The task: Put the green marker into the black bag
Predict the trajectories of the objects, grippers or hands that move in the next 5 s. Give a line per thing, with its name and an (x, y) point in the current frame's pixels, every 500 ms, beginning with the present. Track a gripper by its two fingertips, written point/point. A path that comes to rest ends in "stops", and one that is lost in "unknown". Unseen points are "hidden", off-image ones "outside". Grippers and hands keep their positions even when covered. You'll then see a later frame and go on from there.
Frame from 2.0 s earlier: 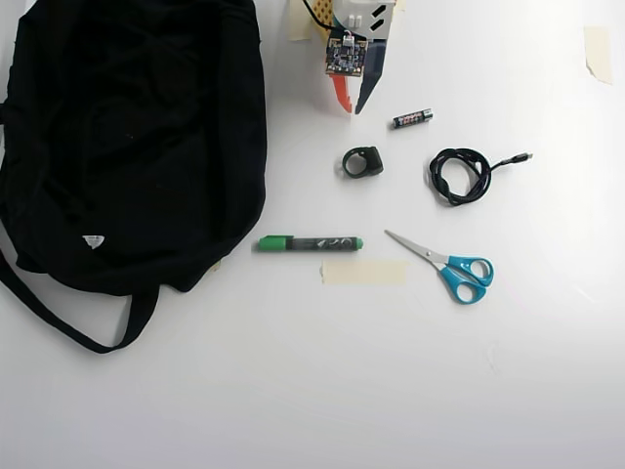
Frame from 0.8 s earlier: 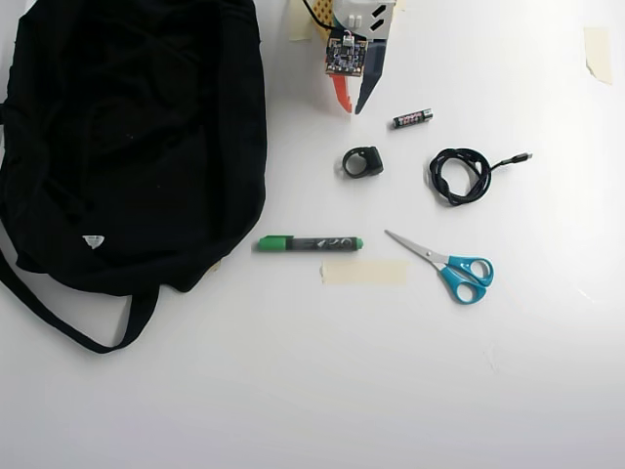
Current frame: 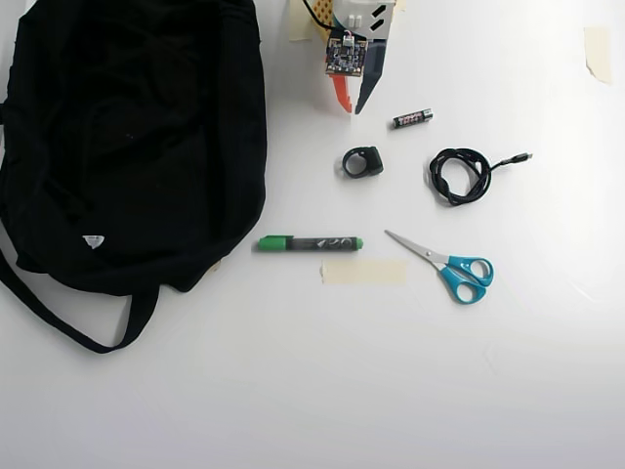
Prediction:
gripper: (356, 112)/(355, 112) (356, 112)/(355, 112) (356, 112)/(355, 112) (356, 114)/(356, 114) (357, 120)/(357, 120) (359, 121)/(359, 121) (361, 139)/(361, 139) (363, 161)/(363, 161) (367, 187)/(366, 187) (368, 223)/(368, 223) (367, 260)/(367, 260)

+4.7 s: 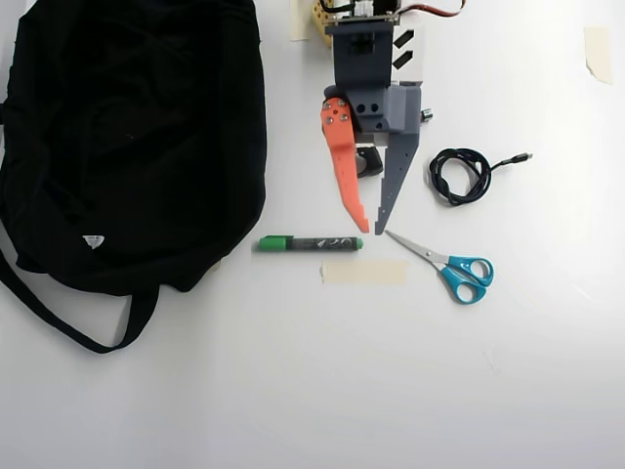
gripper: (368, 239)/(368, 239) (367, 270)/(367, 270) (367, 281)/(367, 281) (367, 281)/(367, 281) (364, 279)/(364, 279) (360, 255)/(360, 255) (358, 225)/(358, 225) (359, 201)/(358, 201) (358, 195)/(358, 196) (358, 195)/(358, 196) (351, 196)/(351, 196)

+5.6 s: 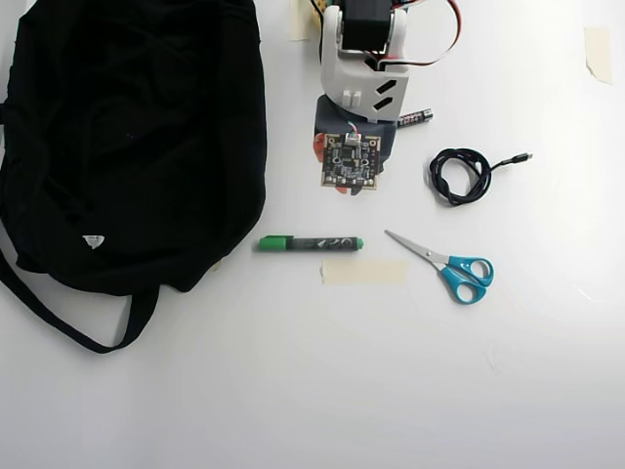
gripper: (350, 204)/(350, 204) (350, 206)/(349, 206) (322, 236)/(321, 236) (316, 246)/(311, 247) (316, 243)/(311, 244) (314, 243)/(308, 244) (319, 237)/(314, 238) (320, 240)/(314, 241) (322, 245)/(316, 246) (330, 246)/(324, 247) (333, 247)/(327, 248)

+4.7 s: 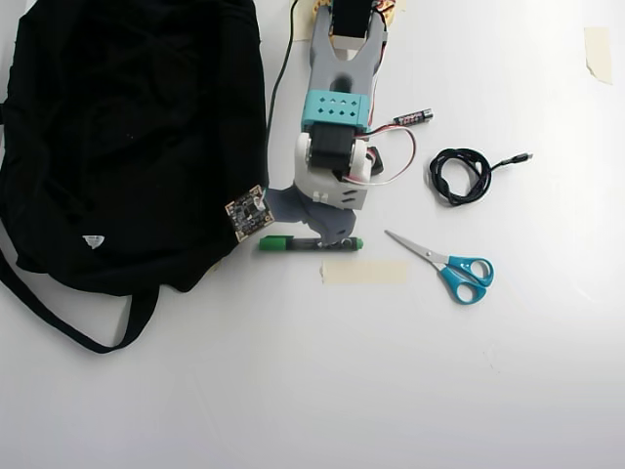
gripper: (330, 246)/(324, 247) (333, 248)/(327, 249) (329, 253)/(323, 254) (323, 252)/(317, 253) (314, 247)/(308, 248) (314, 248)/(299, 249) (318, 254)/(300, 257) (318, 254)/(296, 257) (320, 259)/(297, 262) (321, 259)/(295, 262) (319, 268)/(294, 271)

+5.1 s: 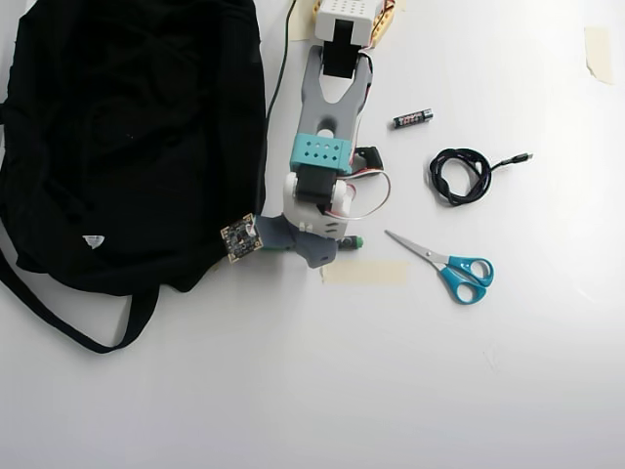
gripper: (319, 268)/(294, 271) (320, 262)/(296, 265) (321, 259)/(297, 262) (321, 257)/(307, 259) (321, 257)/(309, 258) (322, 252)/(315, 253) (322, 250)/(317, 251) (322, 251)/(317, 252) (322, 250)/(316, 251) (321, 252)/(315, 254) (319, 256)/(312, 258)

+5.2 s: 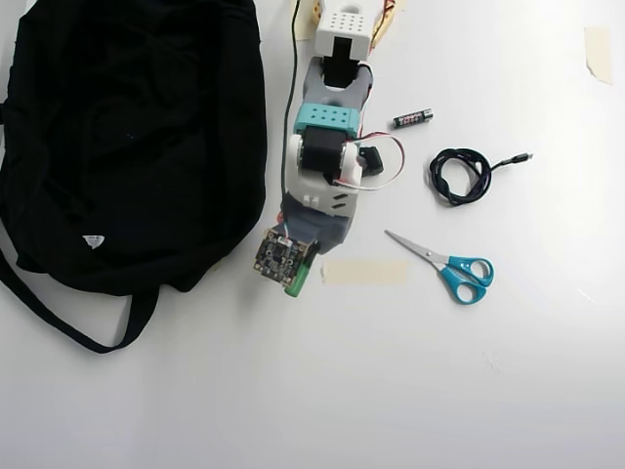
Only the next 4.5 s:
green marker: (312, 242) (327, 249) (338, 247) (339, 228) (341, 209) (336, 190) (330, 174) (322, 171) (285, 160) (220, 132)
gripper: (320, 257)/(314, 260) (335, 265)/(330, 268) (342, 264)/(337, 267) (343, 246)/(338, 250) (344, 231)/(339, 235) (344, 211)/(338, 215) (338, 203)/(332, 207) (331, 194)/(325, 197) (290, 186)/(283, 188) (227, 157)/(220, 156)

